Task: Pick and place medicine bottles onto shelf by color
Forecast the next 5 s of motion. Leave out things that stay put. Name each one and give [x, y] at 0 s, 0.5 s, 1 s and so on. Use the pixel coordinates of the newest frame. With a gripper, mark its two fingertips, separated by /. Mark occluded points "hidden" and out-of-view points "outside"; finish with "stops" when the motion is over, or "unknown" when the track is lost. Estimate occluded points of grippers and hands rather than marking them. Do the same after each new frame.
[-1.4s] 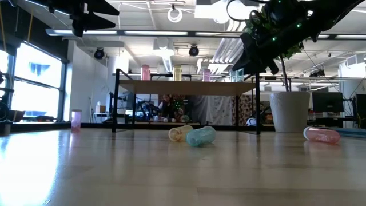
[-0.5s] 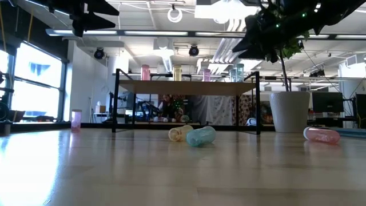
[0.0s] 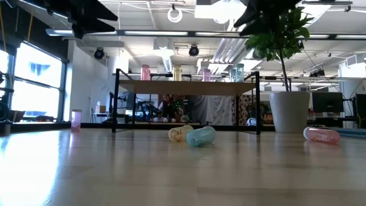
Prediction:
purple medicine bottle: [76, 120] [76, 120] [76, 120] [76, 120] [76, 120] [76, 120] [76, 120] [76, 120] [76, 120] [68, 117] [103, 78]
robot's left gripper: [116, 29]/[119, 20] [94, 50]/[96, 44] [79, 60]/[84, 56] [77, 74]/[88, 71] [70, 88]/[84, 87] [67, 99]/[82, 99] [69, 105]/[84, 107] [70, 111]/[84, 114] [73, 112]/[81, 113] [70, 111]/[76, 112] [72, 92]/[78, 89]

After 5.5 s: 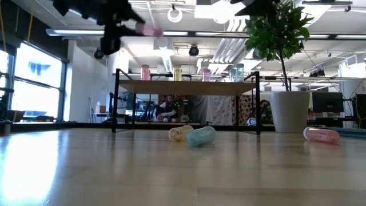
purple medicine bottle: [149, 30] [156, 11] [151, 24] [152, 27] [156, 27] [160, 25] [162, 24] [162, 24] [165, 26] [181, 10] [228, 1]
robot's left gripper: [144, 36]/[146, 26] [151, 17]/[151, 8] [150, 24]/[148, 17] [154, 28]/[150, 23] [154, 29]/[151, 23] [159, 24]/[157, 19] [161, 23]/[159, 18] [161, 23]/[159, 18] [160, 30]/[158, 21] [152, 26]/[150, 19] [149, 26]/[147, 20]
robot's right gripper: [230, 5]/[233, 16] outside outside/[208, 9] [179, 9]/[180, 21] [159, 14]/[160, 26] [159, 17]/[160, 30] [160, 19]/[161, 28] [160, 21]/[161, 27] [162, 25]/[164, 31] [177, 10]/[179, 15] outside/[224, 1]

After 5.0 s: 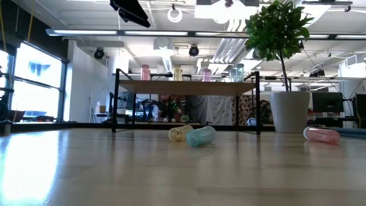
purple medicine bottle: [228, 1] [232, 23] [225, 43] [213, 58] [208, 69] [209, 73] stops
robot's left gripper: [149, 26]/[147, 20] [149, 26]/[147, 21] [149, 27]/[147, 21] [148, 28]/[147, 23] [148, 28]/[147, 25] [148, 28]/[147, 26] [148, 28]/[147, 26] [148, 28]/[147, 26] [148, 28]/[147, 26] [146, 30]/[146, 27] [140, 36]/[139, 31]
robot's right gripper: outside/[224, 1] [228, 28]/[232, 31] [223, 41]/[226, 45] [204, 55]/[208, 57] [205, 66]/[209, 67] [204, 73]/[209, 74] [203, 73]/[211, 75] [204, 68]/[211, 70] [203, 58]/[210, 61] [206, 29]/[213, 33] [222, 20]/[229, 26]

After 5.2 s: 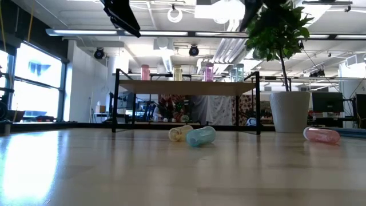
pink medicine bottle: [322, 135] [322, 135] [322, 135] [322, 135] [322, 135] [322, 135] [322, 135] [295, 120] [260, 100] [217, 37] [201, 3]
robot's left gripper: [139, 36]/[139, 31] [139, 37]/[140, 31] [138, 37]/[141, 30] [138, 38]/[141, 30] [138, 38]/[141, 30] [138, 38]/[141, 30] [138, 38]/[141, 30] [138, 37]/[141, 29] [138, 35]/[142, 24] [150, 23]/[153, 9] [167, 5]/outside
robot's right gripper: [239, 33]/[247, 39] [284, 73]/[293, 77] [315, 88]/[324, 92] [304, 90]/[314, 95] [314, 99]/[330, 105] [319, 124]/[338, 130] [321, 139]/[340, 144] [316, 134]/[323, 137] [266, 100]/[269, 105] [218, 34]/[219, 41] outside/[203, 2]

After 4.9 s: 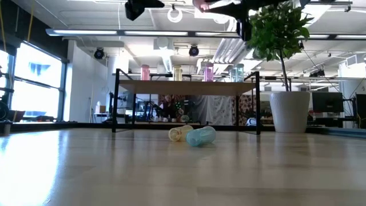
pink medicine bottle: [201, 3] hidden hidden hidden [162, 130] stops
robot's left gripper: [164, 6]/outside outside outside outside [162, 18]/[163, 9] [147, 42]/[155, 31] [151, 72]/[162, 64] [157, 107]/[171, 102] [156, 116]/[171, 114] [155, 120]/[168, 119] [155, 120]/[168, 118]
robot's right gripper: [205, 5]/[205, 11] outside outside outside outside outside/[197, 9] [225, 10]/[228, 17] [239, 10]/[242, 15] [241, 15]/[244, 20] stops

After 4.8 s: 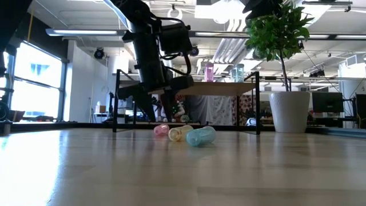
pink medicine bottle: [162, 130] [162, 130] [162, 130] [162, 130] [161, 130] [170, 130] [177, 130] [181, 130] [184, 130] stops
robot's left gripper: [155, 120]/[168, 119] [156, 115]/[170, 113] [153, 115]/[167, 114] [153, 122]/[167, 122] [152, 130]/[165, 131] [155, 131]/[161, 132] [152, 119]/[156, 119] [154, 106]/[157, 106] [151, 108]/[162, 104] [169, 109]/[182, 103] [173, 120]/[187, 115]

